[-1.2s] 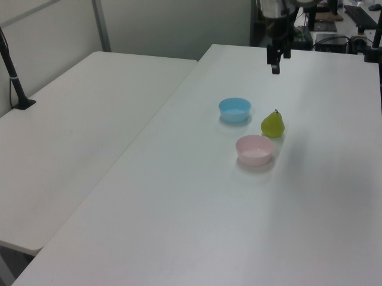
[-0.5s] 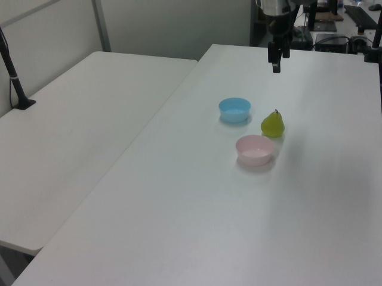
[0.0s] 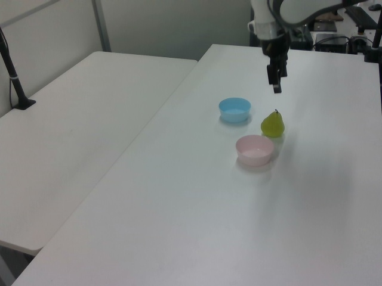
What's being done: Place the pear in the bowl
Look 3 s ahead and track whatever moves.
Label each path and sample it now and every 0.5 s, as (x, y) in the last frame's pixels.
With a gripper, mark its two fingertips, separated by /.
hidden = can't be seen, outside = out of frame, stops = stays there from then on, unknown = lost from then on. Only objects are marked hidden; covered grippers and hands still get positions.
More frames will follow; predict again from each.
green pear: (273, 125) (273, 125) (273, 126) (271, 121) (263, 118) (255, 137) (251, 148)
gripper: (283, 78)/(278, 93) (274, 109)/(271, 124) (272, 121)/(271, 135) (269, 117)/(270, 128) (259, 108)/(258, 120) (254, 134)/(253, 146) (252, 132)/(251, 149)

